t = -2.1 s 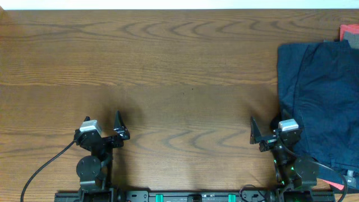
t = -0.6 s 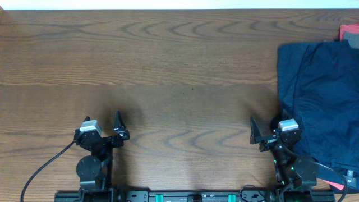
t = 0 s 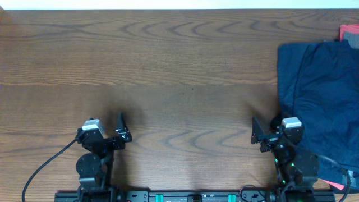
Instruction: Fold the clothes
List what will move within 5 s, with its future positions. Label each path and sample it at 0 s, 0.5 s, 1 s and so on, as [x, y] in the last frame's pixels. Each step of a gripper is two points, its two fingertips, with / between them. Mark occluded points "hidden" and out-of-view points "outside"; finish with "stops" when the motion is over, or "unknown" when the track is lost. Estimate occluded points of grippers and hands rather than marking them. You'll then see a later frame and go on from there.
navy blue shorts: [324, 107] [324, 107] [324, 107] [324, 107] [309, 102] [272, 98] [239, 98] [236, 99] [236, 99] [221, 100] [192, 97]
robot's left gripper: [94, 120]/[121, 114] [96, 120]/[124, 113] [102, 128]/[128, 120] [103, 129]/[129, 120] [103, 129]/[129, 120] [103, 129]/[129, 120] [109, 128]/[134, 120] [135, 126]/[157, 117] [167, 131]/[188, 121] [162, 129]/[163, 128] [86, 95]/[103, 74]
robot's right gripper: [254, 117]/[284, 113] [267, 106]/[298, 108] [281, 106]/[310, 112] [304, 120]/[306, 121] [288, 81]/[288, 81] [209, 93]/[210, 93] [176, 95]/[198, 87] [245, 94]/[273, 98] [263, 100]/[291, 108] [264, 101]/[292, 109] [265, 103]/[293, 111]

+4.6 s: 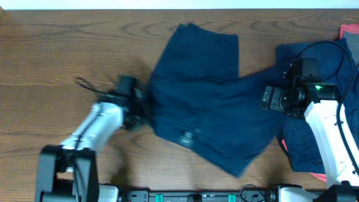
navy blue shorts: [213, 100] [187, 96] [161, 92] [145, 90] [144, 92] [142, 94] [141, 95] [155, 94] [180, 94] [192, 98] [187, 98]
robot's left gripper: [145, 115]/[146, 114] [95, 112]/[112, 90] [120, 161]/[138, 140] [119, 161]/[130, 144] [122, 154]/[122, 153] [119, 157]/[119, 156] [119, 159]/[119, 159] [128, 145]/[128, 145] [140, 151]/[140, 150] [123, 136]/[124, 136] [113, 130]/[113, 129]
robot's right gripper: [264, 101]/[293, 110] [264, 103]/[293, 112] [257, 104]/[284, 113] [255, 106]/[281, 116] [237, 111]/[260, 122] [218, 116]/[234, 125] [223, 119]/[229, 122] [252, 107]/[252, 107] [288, 96]/[288, 96] [273, 59]/[273, 59] [242, 47]/[242, 47]

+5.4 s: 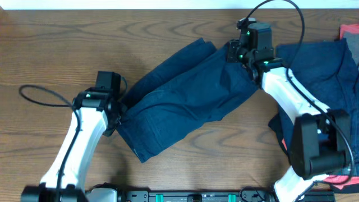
navy blue shorts: [184, 97] [177, 98] [176, 98] [178, 99] [180, 99] [183, 100] [185, 100] [180, 104] [176, 108] [174, 109] [180, 107]
robot's left gripper: [110, 122]/[111, 121] [103, 121]/[103, 120] [103, 142]/[118, 119] [118, 149]/[134, 127] [115, 125]/[133, 108] [118, 135]/[136, 118] [131, 127]/[131, 127] [125, 120]/[125, 120] [125, 105]/[126, 105] [126, 105]/[127, 105] [145, 95]/[146, 95]
robot's right gripper: [229, 42]/[230, 42] [214, 36]/[230, 36] [210, 62]/[233, 63] [221, 81]/[242, 82] [232, 100]/[253, 104] [234, 95]/[258, 100] [226, 90]/[231, 90] [187, 120]/[190, 119] [160, 134]/[169, 127] [218, 99]/[232, 96] [223, 108]/[233, 106]

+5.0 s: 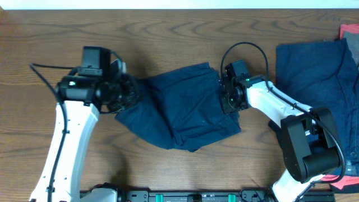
navy blue shorts: [178, 108] [192, 105] [192, 107] [192, 108] [192, 109] [192, 112] [188, 112] [188, 112] [188, 112] [149, 103] [107, 93]
robot's left gripper: [142, 96]/[143, 96] [187, 88]/[187, 88] [196, 94]/[211, 87] [165, 76]/[181, 68] [160, 79]/[178, 73] [149, 113]/[168, 108] [148, 130]/[168, 125] [141, 95]/[167, 90] [154, 103]/[176, 99] [171, 103]/[172, 103] [98, 79]/[98, 79]
robot's right gripper: [223, 108]/[233, 106] [215, 112]/[223, 110] [217, 118]/[228, 115] [228, 77]/[243, 76] [192, 121]/[204, 118] [206, 131]/[220, 130] [215, 90]/[234, 89] [216, 99]/[238, 98] [217, 100]/[238, 99] [217, 101]/[239, 100] [219, 104]/[241, 103]

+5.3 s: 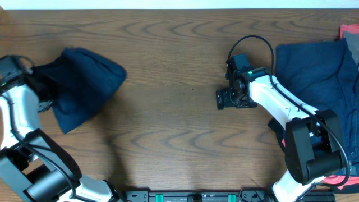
navy blue shorts: [79, 87] [77, 92] [74, 94] stops
robot's left gripper: [54, 95]/[55, 93] [63, 107]/[73, 83] [121, 118]/[145, 107] [119, 129]/[148, 121] [97, 127]/[129, 125] [91, 136]/[124, 135] stops
robot's right gripper: [220, 104]/[242, 103] [220, 103]/[245, 103] [230, 107]/[253, 115] [240, 116]/[265, 125] [261, 107]/[291, 111] [265, 115]/[296, 120] [267, 128]/[298, 132] [265, 112]/[297, 112] [259, 112]/[289, 111] stops

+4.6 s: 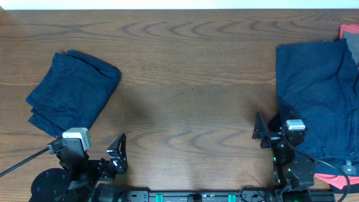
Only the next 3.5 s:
robot's left gripper: [91, 136]/[124, 135] [90, 137]/[123, 136] [82, 145]/[113, 137] [88, 122]/[115, 113] [88, 119]/[114, 111] [83, 121]/[109, 111] stops

